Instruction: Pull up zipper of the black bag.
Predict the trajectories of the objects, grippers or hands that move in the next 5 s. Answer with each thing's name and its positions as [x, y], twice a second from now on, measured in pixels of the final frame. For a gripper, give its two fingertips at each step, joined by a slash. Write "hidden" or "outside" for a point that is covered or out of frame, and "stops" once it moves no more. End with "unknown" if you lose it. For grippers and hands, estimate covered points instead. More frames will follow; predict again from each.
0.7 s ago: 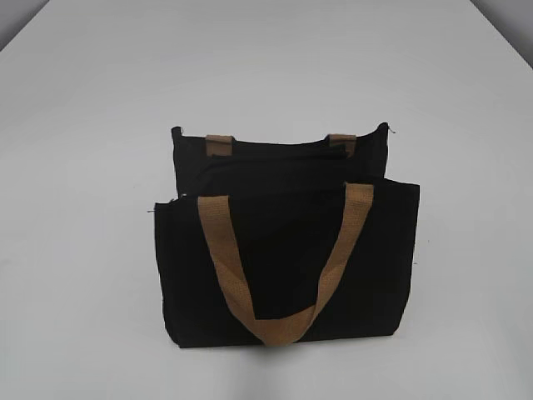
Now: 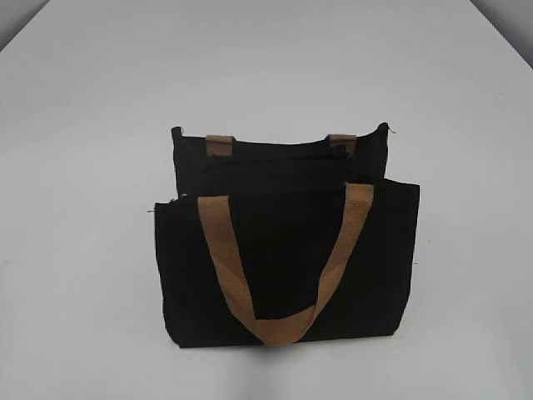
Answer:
robot's left gripper: outside outside outside [54, 133]/[91, 130] [89, 216]/[125, 224] [141, 233]/[172, 253] [179, 231]/[207, 254] [196, 236]/[199, 239] [144, 220]/[145, 221] [125, 179]/[126, 179] [109, 145]/[110, 145]
robot's right gripper: outside outside outside [514, 178]/outside [371, 121]/[407, 85] [320, 90]/[355, 59] [319, 89]/[355, 58] [313, 91]/[348, 59] [204, 122]/[225, 74] [154, 210]/[165, 172] [179, 209]/[194, 176]

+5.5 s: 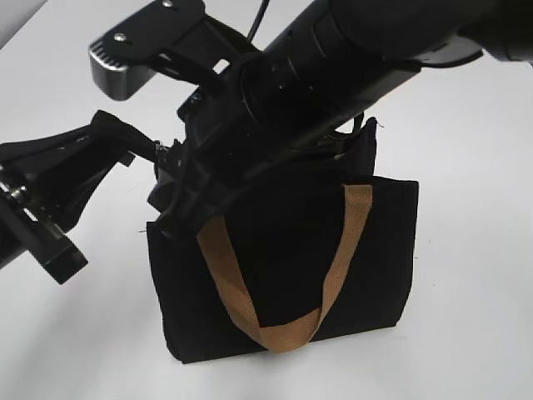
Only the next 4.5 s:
metal zipper pull: [161, 156] [173, 154] [240, 141] [299, 143] [331, 158] [343, 163] stops
robot's left gripper: [115, 134]/[116, 135] [101, 132]/[102, 132] [89, 152]/[90, 152] [65, 155]/[66, 155] [96, 183]/[107, 185] [2, 261]/[42, 282] outside outside stops
robot's right gripper: [164, 199]/[178, 178] [191, 193]/[193, 188] [268, 144]/[268, 144] [375, 132]/[375, 132] [432, 145]/[445, 138] outside outside outside stops

